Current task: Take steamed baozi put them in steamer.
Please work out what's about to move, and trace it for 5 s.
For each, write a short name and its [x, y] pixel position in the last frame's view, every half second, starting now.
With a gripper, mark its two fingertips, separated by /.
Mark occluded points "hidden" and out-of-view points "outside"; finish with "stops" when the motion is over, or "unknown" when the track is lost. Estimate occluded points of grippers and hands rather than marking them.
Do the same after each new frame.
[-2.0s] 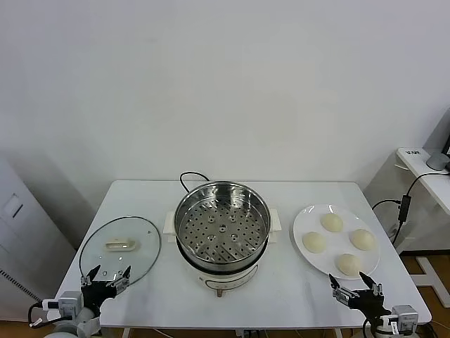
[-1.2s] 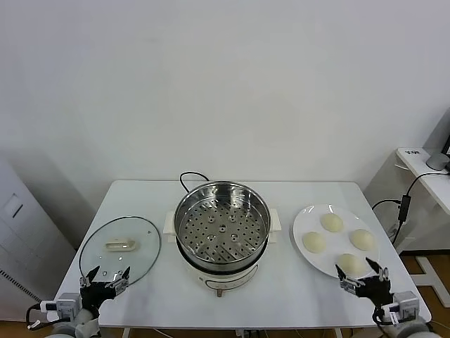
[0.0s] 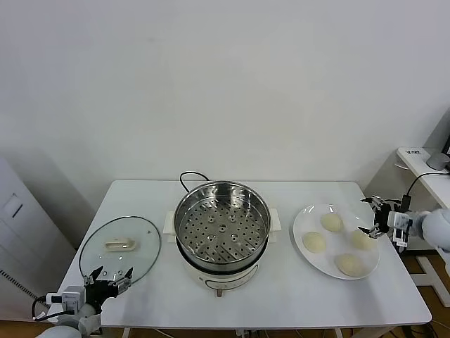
white baozi: [332, 223] [332, 223] [332, 223] [332, 223] [332, 215] [317, 204] [284, 200] [250, 195] [228, 196] [223, 204] [222, 206]
robot's right gripper: [362, 203]/[360, 228] [346, 205]/[350, 228] [335, 210]/[341, 232] [333, 215]/[336, 230] [333, 213]/[336, 225] [306, 175]/[312, 187] [249, 166]/[261, 176] [228, 185]/[242, 189] [222, 202]/[237, 205] [217, 206]/[232, 209] [214, 200]/[240, 206]

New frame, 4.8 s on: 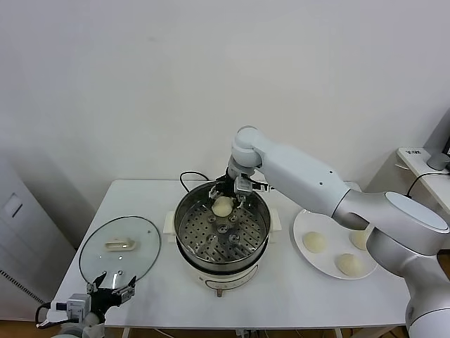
white baozi: [314, 242] [314, 242] [314, 242] [314, 242] [314, 242] [314, 242] [312, 235] [307, 216] [294, 196] [248, 191] [215, 205]
robot's right gripper: [212, 206]/[236, 210] [234, 184]/[260, 192] [285, 176]/[307, 194] [307, 198]/[321, 220] [312, 220]/[322, 242] [312, 230]/[321, 251] [314, 237]/[318, 250] [315, 221]/[319, 233] [289, 188]/[292, 201] [245, 188]/[246, 202] [216, 203]/[216, 217]

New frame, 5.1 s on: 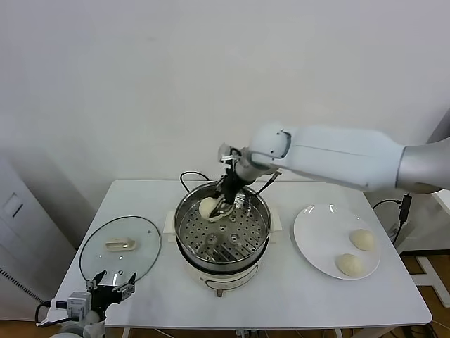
white baozi: [210, 208] [202, 219] [198, 225] stops
white baozi: [349, 264] [349, 264] [349, 264] [349, 264] [349, 264] [349, 264] [349, 264] [349, 264] [346, 257] [331, 222] [278, 190]
robot's right gripper: [213, 206]/[212, 220] [204, 216]/[203, 230] [205, 214]/[202, 237] [245, 192]/[247, 217] [316, 201]/[323, 226] [341, 228]/[350, 254] [347, 244]/[356, 269] [348, 253]/[356, 274] [350, 258]/[355, 272] [332, 217]/[338, 231] [270, 178]/[280, 191]

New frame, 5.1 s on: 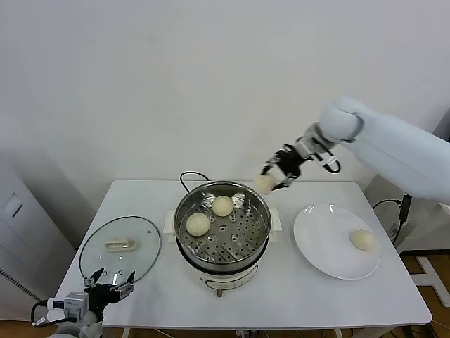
white baozi: [265, 184] [224, 211] [222, 228] [220, 245] [218, 251] stops
robot's right gripper: [257, 179]/[267, 192] [219, 211]/[234, 219] [216, 240]/[233, 243] [212, 250]/[231, 251] [210, 232]/[239, 235] [257, 182]/[280, 199] [324, 185]/[341, 207] [352, 206]/[367, 229] [358, 220]/[371, 242] [357, 228]/[370, 250] [357, 232]/[363, 245]

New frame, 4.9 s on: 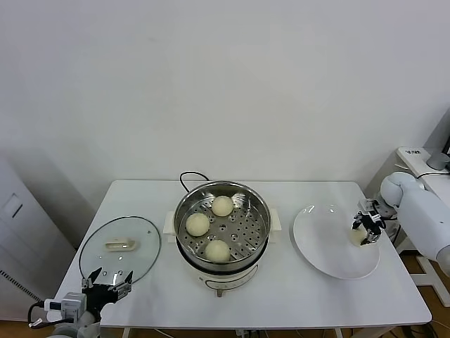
white baozi: [361, 237] [361, 231] [326, 221] [290, 210] [254, 200] [249, 215] [246, 223] stops
robot's left gripper: [101, 271]/[130, 273] [100, 271]/[130, 273] [100, 270]/[130, 273] [101, 271]/[131, 274] [101, 270]/[131, 273] [101, 271]/[131, 273] [101, 270]/[131, 273] [100, 267]/[129, 269] [97, 263]/[127, 264] [96, 261]/[126, 262] [91, 255]/[121, 262]
robot's right gripper: [356, 231]/[364, 245] [359, 225]/[365, 238] [337, 198]/[342, 211] [286, 185]/[290, 198] [255, 196]/[257, 209] [249, 212]/[250, 226] [247, 216]/[248, 236] [249, 197]/[246, 221] [257, 159]/[245, 178] [299, 152]/[279, 162] [336, 183]/[313, 187]

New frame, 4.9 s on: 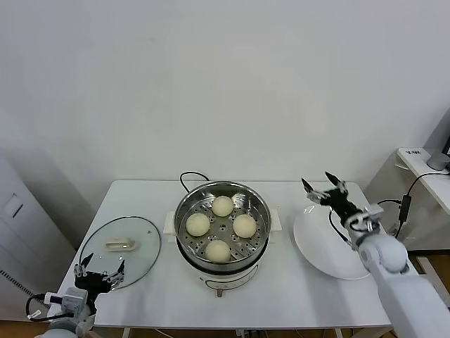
glass lid with cream handle: [120, 252] [120, 252] [120, 252] [120, 252] [120, 252] [116, 246] [110, 236] [103, 226] [117, 219] [143, 212] [170, 206]
robot's left gripper: [93, 257]/[123, 262] [86, 244]/[112, 256] [99, 237]/[114, 254] [106, 235]/[113, 251] [112, 229]/[117, 245] [115, 227]/[118, 238] [115, 230]/[115, 232] [98, 213]/[98, 214] [106, 189]/[106, 190] [136, 179]/[136, 181] [166, 181]/[166, 183]
robot's right gripper: [329, 175]/[306, 180] [355, 212]/[331, 214] [365, 228]/[340, 230] [359, 233]/[335, 235] [360, 234]/[335, 236] [360, 235]/[336, 236] [360, 235]/[336, 237] [360, 233]/[336, 235] [360, 229]/[336, 231] [363, 230]/[339, 232] [364, 232]/[339, 233]

